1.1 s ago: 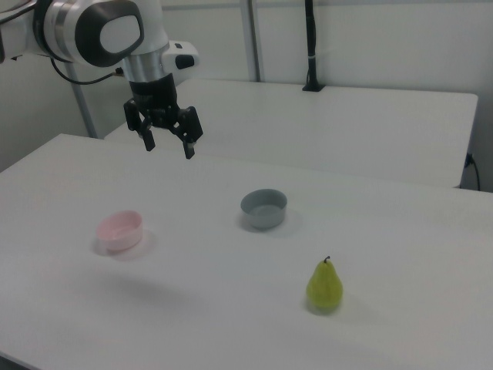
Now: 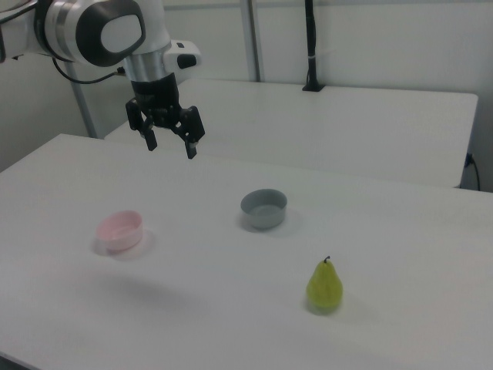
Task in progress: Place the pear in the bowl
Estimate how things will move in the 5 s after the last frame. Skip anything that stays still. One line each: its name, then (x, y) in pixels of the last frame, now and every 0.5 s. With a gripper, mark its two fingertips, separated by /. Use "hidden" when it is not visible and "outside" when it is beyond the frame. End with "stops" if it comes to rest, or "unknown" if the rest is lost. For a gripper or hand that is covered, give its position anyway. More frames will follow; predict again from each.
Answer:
green pear: (325, 286) (325, 286) (325, 286) (325, 286) (325, 286) (325, 286) (325, 286) (326, 287) (321, 277) (293, 247) (245, 203)
gripper: (192, 156)/(156, 149) (208, 155)/(167, 153) (241, 156)/(197, 157) (299, 197)/(254, 197) (333, 240)/(289, 238) (347, 268)/(305, 262) (349, 280)/(307, 274) (345, 292)/(310, 287) (343, 293)/(312, 288) (319, 245)/(287, 240) (271, 196)/(238, 193)

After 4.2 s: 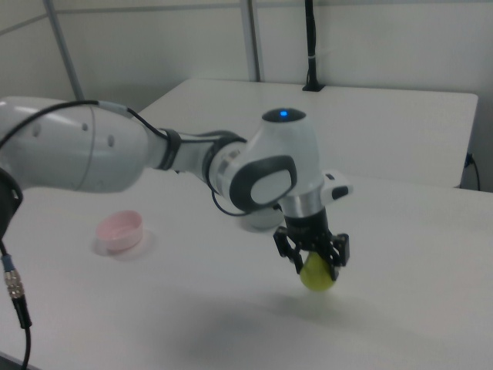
green pear: (317, 268) (269, 225) (221, 182) (176, 150) (148, 173) (128, 194) (123, 209) (119, 222) stops
gripper: (336, 279)/(304, 274) (299, 219)/(266, 216) (251, 179)/(219, 175) (188, 153)/(160, 149) (154, 177)/(128, 173) (140, 203)/(116, 199) (130, 221)/(107, 218) (132, 226)/(108, 222) (134, 219)/(104, 213) (141, 190)/(111, 185) (158, 168)/(128, 160)

